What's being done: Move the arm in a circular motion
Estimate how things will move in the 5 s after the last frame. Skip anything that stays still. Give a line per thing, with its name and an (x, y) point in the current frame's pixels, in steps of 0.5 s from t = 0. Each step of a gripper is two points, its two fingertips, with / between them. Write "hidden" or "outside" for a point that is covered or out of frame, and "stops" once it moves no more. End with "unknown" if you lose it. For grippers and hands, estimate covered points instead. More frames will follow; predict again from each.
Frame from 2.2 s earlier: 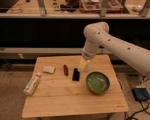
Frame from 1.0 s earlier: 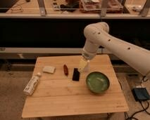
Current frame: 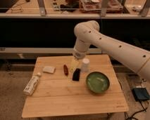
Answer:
robot's right gripper: (80, 59)/(73, 72) (69, 53)/(64, 66) (84, 49)/(77, 58) (105, 54)/(96, 62) (113, 64)/(103, 74) (95, 81)/(87, 99) (61, 83)/(55, 106) (49, 59)/(44, 76) (79, 48)/(72, 60) (105, 49)/(95, 58) (111, 55)/(102, 65)

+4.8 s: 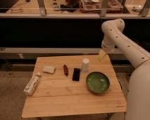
robot's right gripper: (110, 52)/(100, 61) (107, 65)/(98, 77) (88, 82)/(80, 101) (54, 75)/(48, 96) (50, 56)/(46, 70) (82, 47)/(75, 58) (101, 56)/(92, 64) (103, 66)/(93, 78) (81, 77)/(74, 95) (44, 70)/(39, 90) (62, 47)/(56, 61)

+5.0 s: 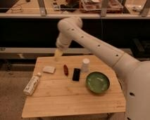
robot's right gripper: (62, 47)/(56, 61) (99, 50)/(89, 59) (109, 63)/(97, 73) (100, 79)/(87, 92) (66, 72)/(51, 87) (64, 58)/(49, 67) (99, 60)/(83, 63) (118, 67)/(101, 68) (113, 76)/(94, 80) (92, 81)/(73, 90) (62, 65)/(47, 76)

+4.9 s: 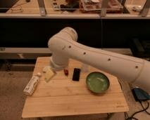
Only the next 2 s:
robot's right gripper: (65, 69)/(48, 81) (74, 47)/(63, 57) (95, 52)/(82, 58) (106, 63)/(90, 66) (111, 80)/(94, 87)

